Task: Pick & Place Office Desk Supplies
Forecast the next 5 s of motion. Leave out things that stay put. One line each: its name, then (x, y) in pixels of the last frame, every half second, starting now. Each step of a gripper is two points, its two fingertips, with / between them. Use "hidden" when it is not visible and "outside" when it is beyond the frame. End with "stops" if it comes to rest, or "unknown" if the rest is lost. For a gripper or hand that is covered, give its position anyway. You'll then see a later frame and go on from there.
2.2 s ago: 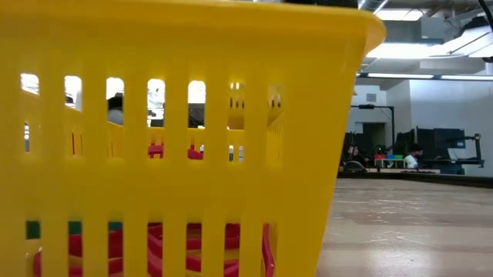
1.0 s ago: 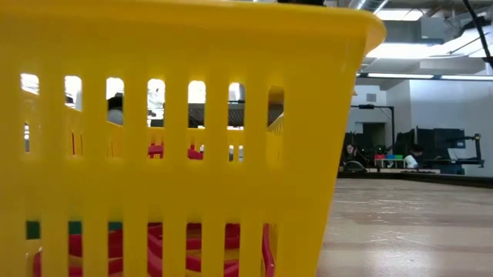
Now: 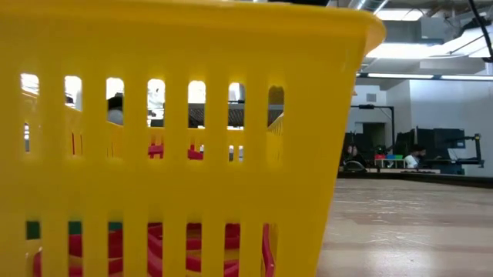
yellow slotted basket: (291, 74) (292, 81) (293, 87) (293, 90) stops
right gripper: (295, 64)/(300, 65) (295, 73)/(300, 74) (296, 81)/(300, 83) (294, 82)/(302, 85) (293, 80)/(305, 84) (296, 71)/(310, 75) (300, 63)/(315, 67) outside outside outside outside

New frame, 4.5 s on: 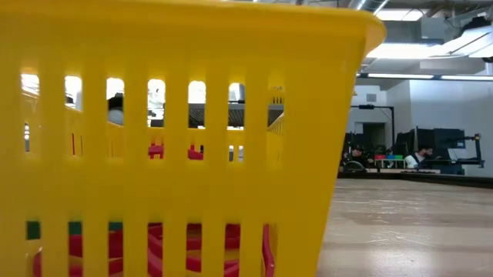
red slotted basket: (112, 162) (112, 162) (112, 162) (112, 162) (112, 162) (113, 158) (121, 138) (128, 118) (133, 106) (134, 105) (151, 94)
left gripper: outside (94, 77)/(117, 87) (94, 103)/(125, 104) (102, 141)/(127, 137) (104, 153)/(119, 150) (106, 152)/(112, 150) (116, 125)/(122, 123) (125, 97)/(131, 96) (130, 81)/(136, 80) (128, 83)/(134, 81) (143, 73)/(149, 72)

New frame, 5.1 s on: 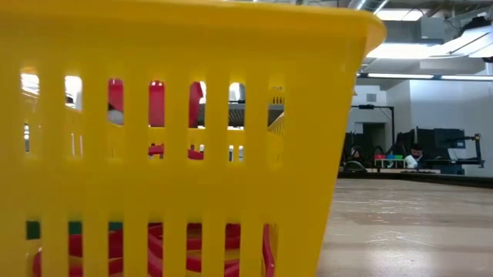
red slotted basket: (156, 91) (190, 71) (222, 68) (233, 78) (236, 85) (238, 88) stops
left gripper: (146, 71)/(153, 69) (181, 55)/(186, 54) (215, 56)/(220, 54) (227, 70)/(232, 68) (230, 79)/(235, 77) (232, 83)/(237, 80) (233, 86)/(238, 83) (230, 85)/(241, 80) (216, 71)/(227, 66) (177, 42)/(191, 37) outside

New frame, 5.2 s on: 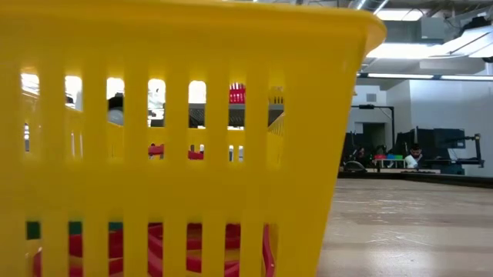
yellow basket with red and green supplies: (168, 146) (168, 146) (168, 146) (168, 146) (168, 146) (168, 146) (168, 146) (158, 148) (142, 151) (136, 158) (163, 163)
right gripper: outside (324, 19)/(339, 22) (316, 45)/(339, 48) (320, 52)/(343, 55) (320, 52)/(343, 55) (230, 80)/(251, 82) (172, 107)/(193, 114) (170, 125)/(188, 131) (163, 146)/(179, 145) (176, 152)/(188, 152) (189, 155)/(197, 154)

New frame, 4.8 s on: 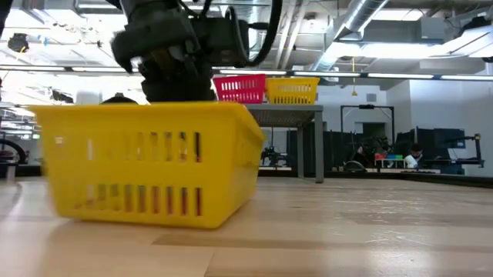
yellow basket with red and green supplies: (152, 162) (180, 164) (181, 164) (181, 164) (181, 164) (181, 164) (182, 164) (182, 164) (179, 156) (169, 135) (159, 114)
left gripper: outside outside outside outside outside (148, 129)/(173, 140) (152, 139)/(170, 145) (157, 150)/(168, 150) (157, 146)/(163, 142) (149, 119)/(156, 115) (142, 93)/(148, 89)
right gripper: (183, 155)/(193, 154) (197, 155)/(205, 154) (173, 59)/(193, 54) outside outside outside outside outside outside outside outside

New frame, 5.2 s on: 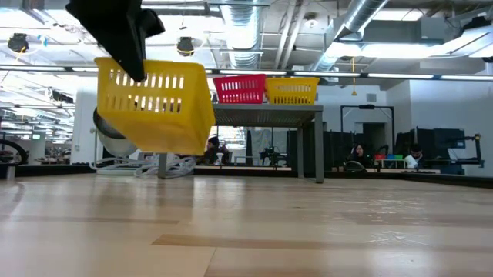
yellow basket with red and green supplies: (156, 106) (160, 66) (170, 63) (177, 76) (183, 84) (190, 89) (193, 92) stops
left gripper: (139, 82)/(145, 78) (149, 45)/(154, 42) (162, 45)/(166, 43) (169, 63)/(173, 61) (174, 75)/(177, 73) (181, 84)/(185, 82) (186, 90)/(189, 87) (185, 89)/(189, 86) (185, 90)/(188, 84) (184, 90)/(188, 82) (185, 82)/(189, 73)
right gripper: outside outside outside outside outside outside (335, 6)/(342, 8) (331, 12)/(338, 13) (329, 13)/(337, 15) stops

